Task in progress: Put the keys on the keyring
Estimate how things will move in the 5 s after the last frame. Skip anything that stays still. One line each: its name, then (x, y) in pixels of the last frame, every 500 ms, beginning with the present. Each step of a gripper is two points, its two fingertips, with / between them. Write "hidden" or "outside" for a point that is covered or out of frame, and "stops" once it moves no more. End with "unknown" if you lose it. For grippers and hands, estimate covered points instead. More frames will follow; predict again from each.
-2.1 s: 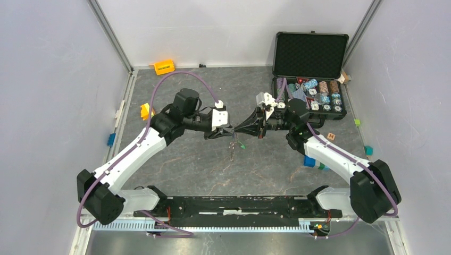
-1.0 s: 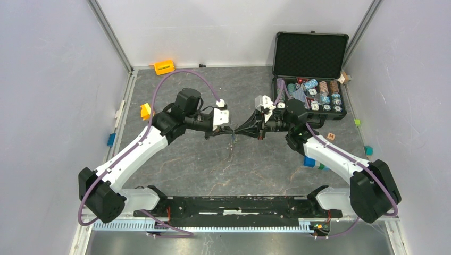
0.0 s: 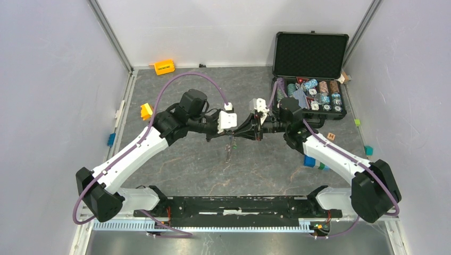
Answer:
large metal keyring: (230, 146) (231, 146) (233, 147) (233, 146) (234, 146) (234, 145) (235, 143) (239, 141) (238, 140) (234, 142) (232, 143)
green-tagged key: (234, 147) (230, 149) (237, 148) (236, 145) (233, 149) (237, 150) (236, 148) (234, 147) (220, 146) (227, 145) (243, 149)
robot's left gripper: (233, 133)/(233, 133) (233, 134)/(233, 134) (229, 121)/(230, 138) (231, 131)/(231, 139) (233, 135)/(233, 136) (233, 133)/(233, 142) (232, 131)/(232, 141) (235, 138)/(235, 138) (236, 136)/(236, 143) (232, 129)/(232, 134) (234, 133)/(234, 133)

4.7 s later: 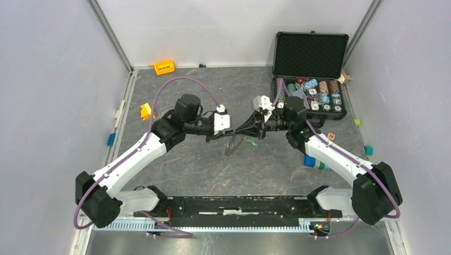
green-tagged key: (252, 143) (239, 152) (241, 151) (243, 150) (237, 149) (229, 153) (225, 152) (229, 148) (233, 149) stops

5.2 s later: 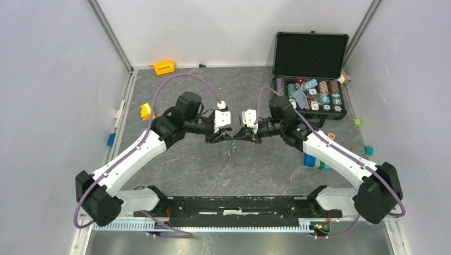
green-tagged key: (234, 148) (237, 151) (237, 153) (231, 147) (232, 152) (235, 157) (247, 148) (237, 147) (231, 147) (229, 149) (235, 151)
robot's left gripper: (232, 130)/(232, 138) (227, 132)/(227, 143) (232, 136)/(231, 143) (232, 140)/(232, 140) (235, 137)/(235, 137) stops

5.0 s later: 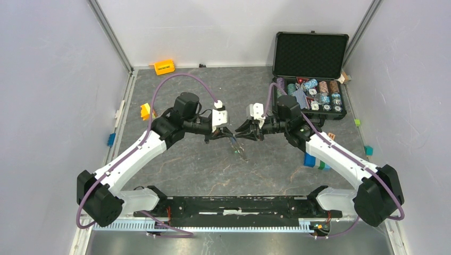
large metal keyring: (237, 146) (233, 147) (233, 148) (235, 145) (236, 145) (235, 143) (238, 143) (241, 142) (239, 142) (238, 138) (237, 133)
green-tagged key: (236, 151) (220, 153) (227, 149) (238, 147) (235, 149) (233, 146) (239, 144) (249, 144) (235, 142) hidden hidden
robot's left gripper: (233, 135)/(233, 135) (233, 136)/(233, 136) (233, 132)/(233, 139) (229, 132)/(230, 138) (232, 136)/(232, 136) (233, 135)/(233, 135) (235, 133)/(235, 133) (238, 134)/(238, 134) (235, 133)/(235, 133) (232, 135)/(232, 135) (231, 125)/(231, 125)
robot's right gripper: (235, 135)/(235, 131) (234, 137)/(234, 136) (234, 136)/(234, 136) (235, 133)/(235, 133) (235, 132)/(235, 132) (235, 131)/(235, 131) (235, 126)/(235, 126) (235, 126)/(235, 126) (239, 131)/(240, 122) (239, 144)/(238, 127) (236, 141)/(238, 123)

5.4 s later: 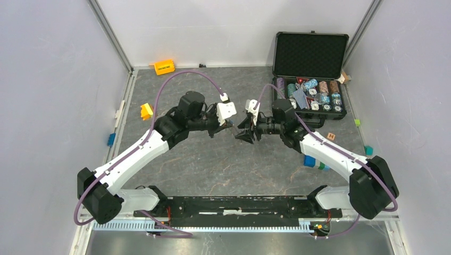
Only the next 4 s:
large metal keyring: (237, 130) (239, 130) (245, 133) (253, 135) (259, 135) (258, 133) (258, 130) stops
green-tagged key: hidden (237, 142) (238, 141) (242, 141) (242, 138) (241, 134) (240, 131) stops
blue-tagged key: hidden (235, 135) (244, 141) (255, 149) stops
robot's left gripper: (232, 125)/(232, 125) (229, 128)/(229, 128) (236, 136)/(236, 136) (236, 139)/(237, 141) (234, 136)/(235, 140) (229, 133)/(232, 142) (210, 112)/(220, 128) (176, 104)/(194, 112) (169, 96)/(189, 103)
robot's right gripper: (235, 136)/(238, 127) (243, 124)/(244, 120) (255, 129)/(256, 125) (264, 142)/(265, 138) (269, 145)/(269, 141) (266, 141)/(267, 129) (266, 145)/(270, 126) (267, 116)/(284, 101) (274, 114)/(294, 100)

